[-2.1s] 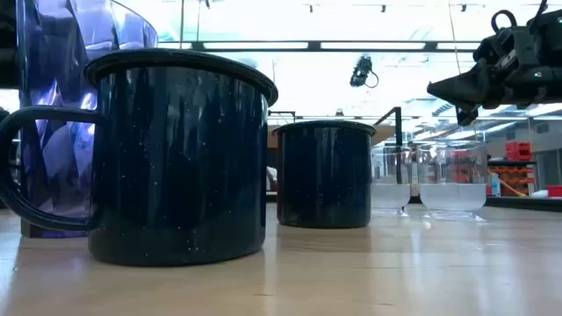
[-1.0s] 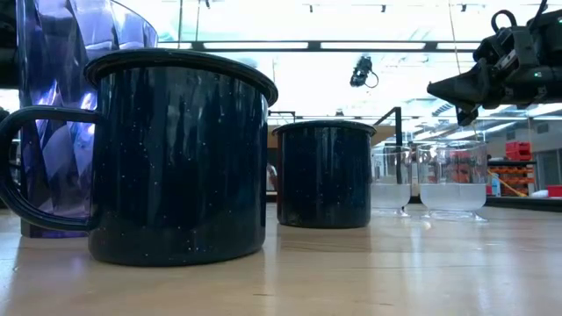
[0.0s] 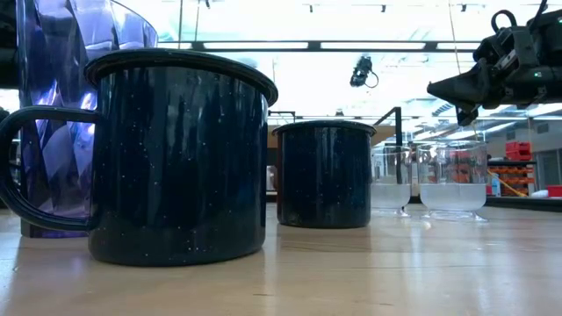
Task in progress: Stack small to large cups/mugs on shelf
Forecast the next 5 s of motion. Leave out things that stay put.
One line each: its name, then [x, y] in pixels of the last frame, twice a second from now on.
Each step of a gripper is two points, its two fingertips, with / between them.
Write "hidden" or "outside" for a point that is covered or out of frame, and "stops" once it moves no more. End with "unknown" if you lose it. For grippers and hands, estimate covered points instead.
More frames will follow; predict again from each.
robot's left gripper: [150, 81]/[150, 80] [150, 80]/[150, 80] [150, 81]/[149, 79] [150, 81]/[150, 79] [150, 80]/[150, 79] [143, 36]/[143, 36] [135, 34]/[134, 32] [121, 21]/[115, 6] [106, 6]/outside [93, 28]/[91, 12] [88, 46]/[89, 34]
robot's right gripper: [426, 90]/[425, 91] [426, 90]/[425, 91] [426, 90]/[425, 91] [426, 90]/[425, 91] [426, 90]/[425, 91] [423, 79]/[423, 80] [423, 79]/[423, 80] [424, 82]/[423, 84] [426, 78]/[425, 79] [427, 69]/[427, 70] [428, 63]/[427, 64]

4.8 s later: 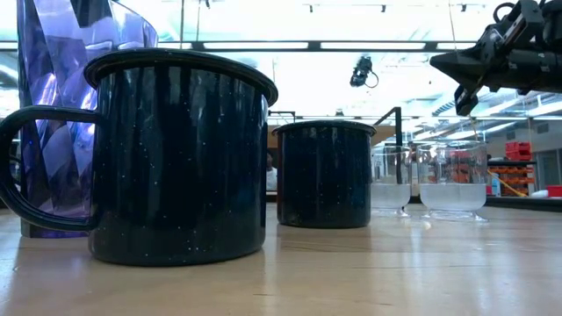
purple faceted tumbler: [81, 119] [81, 119] [81, 119] [87, 119] [96, 106] [100, 75] [220, 25] [250, 24] [241, 41] [233, 58] [227, 68]
robot's left gripper: [87, 36]/[86, 19] [92, 57]/[94, 49] [103, 69]/[104, 64] [108, 73]/[109, 71] [108, 72]/[108, 72] [116, 49]/[116, 49] outside [219, 1]/[219, 1] [214, 23]/[214, 23] [212, 35]/[213, 35] [209, 47]/[209, 47]
robot's right gripper: [428, 63]/[428, 64] [428, 63]/[428, 64] [428, 62]/[428, 64] [428, 63]/[427, 65] [428, 64]/[427, 65] [428, 64]/[427, 65] [428, 66]/[427, 67] [427, 67]/[427, 68] [427, 68]/[427, 69] [427, 73]/[427, 74] [413, 63]/[413, 65]

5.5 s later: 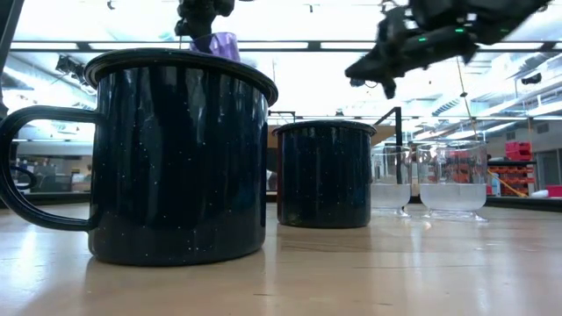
purple faceted tumbler: [221, 77] [219, 78] [218, 79] [218, 80] [218, 81] [217, 80] [217, 79] [219, 78] [220, 68] [213, 59] [204, 65]
robot's left gripper: [206, 51]/[206, 51] [205, 52]/[205, 52] [205, 52]/[205, 52] [205, 52]/[205, 52] [205, 52]/[205, 52] [205, 52]/[205, 52] [204, 53]/[206, 51] [202, 30]/[206, 25] outside outside outside
robot's right gripper: [340, 76]/[340, 77] [300, 68]/[301, 72] [269, 80]/[274, 88] [236, 83]/[244, 91] [221, 92]/[229, 99] [217, 93]/[224, 99] [217, 92]/[225, 99] [219, 92]/[226, 98] [222, 85]/[230, 96] [207, 59]/[217, 74] [193, 78]/[207, 92]

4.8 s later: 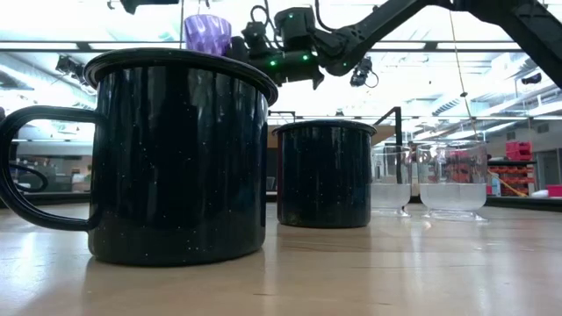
purple faceted tumbler: [207, 61] [201, 70] [200, 77] [202, 80] [206, 81] stops
robot's left gripper: outside outside [162, 3]/outside stops
robot's right gripper: [198, 71]/[210, 85] [191, 82]/[206, 95] [192, 89]/[207, 101] [194, 94]/[210, 105] [197, 104]/[214, 115] [197, 104]/[213, 116] [205, 105]/[220, 116] [212, 115]/[224, 124] [230, 114]/[237, 124] [224, 105]/[229, 116] [220, 102]/[226, 112]

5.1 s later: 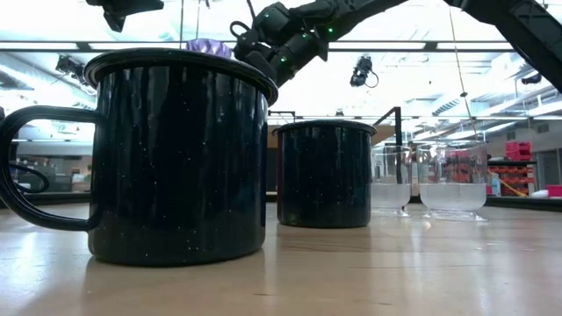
red plastic cup: hidden hidden hidden hidden hidden hidden hidden hidden [230, 158] [234, 131] [242, 85]
robot's left gripper: [162, 5]/outside [159, 20]/[156, 13] [162, 34]/[159, 28] [154, 22]/[152, 15] [154, 24]/[151, 16] [154, 24]/[151, 16] [153, 26]/[151, 18] [153, 29]/[150, 21] stops
robot's right gripper: [224, 105]/[230, 116] [245, 67]/[247, 85] [245, 44]/[241, 68] [217, 72]/[219, 89] [201, 80]/[215, 94] [198, 105]/[220, 113] [196, 119]/[215, 125] [203, 132]/[211, 133] [209, 133]/[212, 134] [219, 116]/[220, 116] [233, 52]/[233, 53]

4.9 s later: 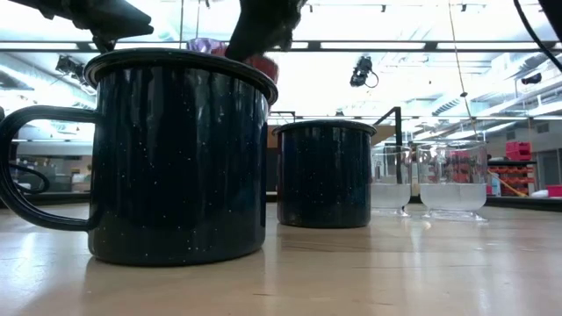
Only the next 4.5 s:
red plastic cup: [239, 95] [252, 76] [262, 77] [264, 82] [267, 87] [270, 91] stops
robot's right gripper: [230, 63]/[230, 64] [247, 30]/[248, 32] [254, 47]/[255, 47] [260, 61]/[261, 61] [260, 66]/[261, 67] [258, 66]/[261, 67] [259, 67]/[261, 68] [259, 68]/[262, 69] [259, 68]/[263, 70] [255, 65]/[261, 68]

